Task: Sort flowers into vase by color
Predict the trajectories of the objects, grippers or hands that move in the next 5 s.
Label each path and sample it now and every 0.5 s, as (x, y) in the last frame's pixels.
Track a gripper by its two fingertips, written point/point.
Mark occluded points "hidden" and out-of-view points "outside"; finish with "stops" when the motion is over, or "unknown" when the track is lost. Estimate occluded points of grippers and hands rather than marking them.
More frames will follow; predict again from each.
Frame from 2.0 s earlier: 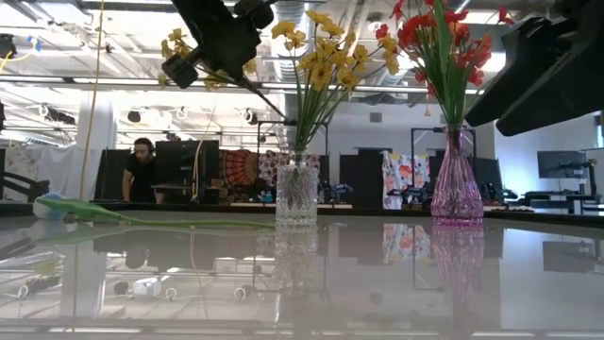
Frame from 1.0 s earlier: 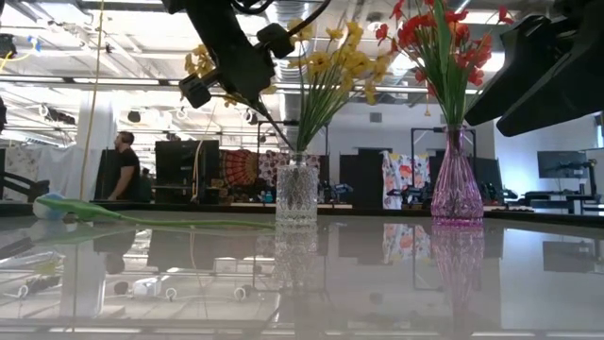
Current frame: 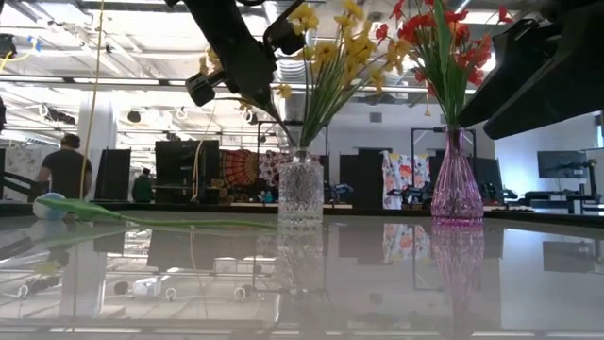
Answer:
yellow flower bunch: (243, 94) (246, 94) (250, 94) (252, 92) (252, 87) (249, 80) (247, 76) (247, 75) (247, 75) (247, 75) (253, 75)
robot's left gripper: (269, 101)/(266, 103) (272, 98)/(266, 101) (271, 95)/(271, 95) (272, 94)/(272, 94) (273, 90)/(273, 90) (278, 95)/(278, 95) (291, 93)/(282, 100) (303, 57)/(286, 73) outside/(267, 17) (173, 48)/(183, 51) (201, 123)/(212, 118)
robot's right gripper: (487, 133)/(459, 122) (432, 128)/(419, 125) (348, 155)/(358, 156) (326, 180)/(327, 180) (313, 206)/(313, 206) (307, 203)/(308, 203) (307, 203)/(307, 203) (306, 205)/(307, 205) (310, 211)/(311, 211) stops

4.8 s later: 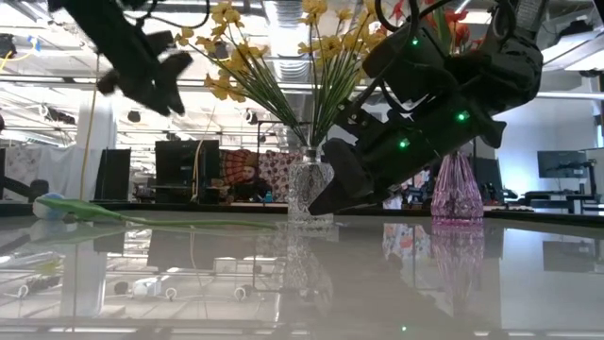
yellow flower bunch: (247, 75) (261, 75) (276, 80) (282, 86) (282, 90) (281, 95) stops
blue tulip: hidden hidden hidden hidden hidden hidden hidden hidden hidden (528, 24) (492, 36)
robot's left gripper: (172, 114)/(183, 113) (241, 99)/(251, 90) (279, 78)/(289, 70) (260, 71)/(270, 69) (170, 59)/(178, 65) (217, 79)/(221, 69) (251, 73)/(251, 63) (265, 86)/(266, 77) (265, 88)/(267, 76) (287, 75)/(280, 49) (394, 27)/outside
robot's right gripper: (310, 211)/(310, 211) (311, 212)/(311, 212) (313, 214)/(314, 214) (326, 190)/(327, 190) (497, 122)/(497, 123) outside outside outside outside outside outside

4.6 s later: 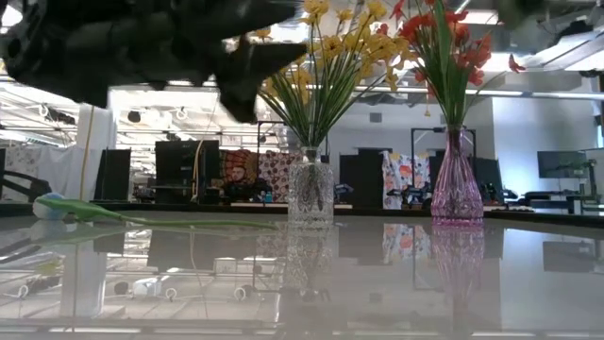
yellow flower bunch: (281, 96) (281, 96) (281, 96) (281, 96) (281, 96) (281, 96) (282, 96) (284, 96) (285, 96) (292, 94) (306, 91)
blue tulip: (528, 24) (483, 39) (437, 55) (392, 71) (330, 40) (311, 48) (307, 52) (291, 52) (287, 52) (288, 55) (289, 66)
robot's left gripper: (304, 46)/(293, 16) (400, 21)/outside (399, 5)/outside outside (338, 9)/(338, 9) (323, 48)/(323, 48) (313, 40)/(313, 40) (295, 45)/(295, 45) (294, 46)/(294, 46) (294, 47)/(294, 47) (299, 72)/(299, 72)
robot's right gripper: outside outside outside outside (467, 20)/(424, 60) (482, 105)/(447, 126) (490, 134)/(456, 150) (488, 131)/(454, 146) (486, 124)/(451, 142) (484, 118)/(450, 138) (486, 106)/(451, 131)

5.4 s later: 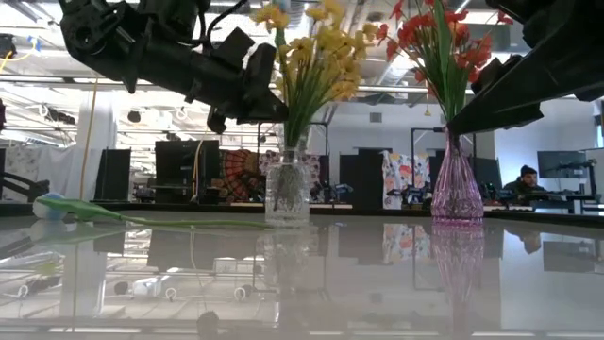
blue tulip: (127, 213) (127, 213) (127, 213) (127, 213) (97, 210) (112, 163) (127, 195) (132, 202) (175, 191) (239, 105) (361, 48)
blue tulip: (284, 85) (293, 85) (278, 83) (264, 81) stops
robot's left gripper: (292, 115)/(292, 115) (288, 131)/(293, 127) (215, 109)/(215, 97) (141, 190)/(124, 189) (110, 226)/(100, 229) (208, 110)/(207, 109) (224, 184)/(224, 184) (216, 199)/(216, 199) (230, 197)/(228, 190) (264, 169)/(255, 149) (337, 37)/(334, 21)
robot's right gripper: (485, 106)/(450, 131) (484, 103)/(449, 129) (484, 105)/(450, 130) (485, 106)/(449, 130) (483, 102)/(448, 127) (450, 43)/(412, 71) (390, 90)/(359, 76) (337, 243)/(318, 205) (343, 217)/(343, 216) (404, 242)/(403, 241) outside

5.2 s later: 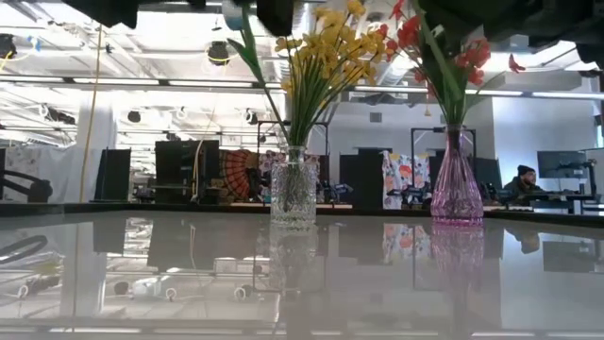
yellow flower bunch: (313, 89) (313, 89) (313, 89) (313, 89) (313, 89) (313, 90) (313, 91) (313, 91) (317, 95) (304, 93) (294, 92)
blue tulip: (425, 33) (401, 24) (354, 49) (288, 54) (297, 59) (297, 67) (294, 69) (291, 67) (286, 74) (277, 71) (275, 80)
robot's left gripper: outside outside outside (305, 1)/(305, 1) outside (314, 21)/(314, 21) (304, 26)/(304, 26) (300, 10)/(300, 10) (295, 39)/(295, 39) (288, 40)/(288, 40) (283, 65)/(283, 65)
robot's right gripper: outside outside outside/(367, 11) (396, 46)/(369, 73) (401, 70)/(375, 95) (406, 88)/(379, 109) (402, 92)/(377, 111) (401, 89)/(376, 109) (395, 88)/(372, 108) (374, 99)/(360, 116) (333, 128)/(336, 138)

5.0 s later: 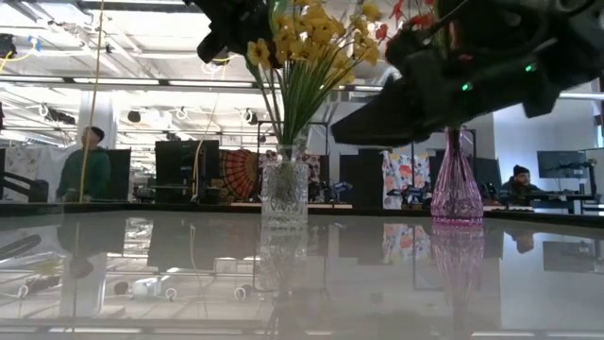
robot's left gripper: (283, 65)/(283, 65) (290, 93)/(290, 93) (291, 83)/(295, 81) (270, 59)/(277, 54) outside (181, 50)/(169, 39) (178, 93)/(168, 80) (147, 85)/(136, 71) (136, 72)/(123, 56) (137, 72)/(123, 58) (139, 74)/(127, 59)
robot's right gripper: (333, 128)/(336, 138) (318, 147)/(323, 152) (320, 151)/(324, 155) (324, 143)/(328, 148) (399, 91)/(387, 111) (514, 12)/(464, 64) (453, 72)/(435, 96) (455, 87)/(455, 88) (472, 125)/(472, 125) (487, 114)/(486, 115) (486, 94)/(484, 98)

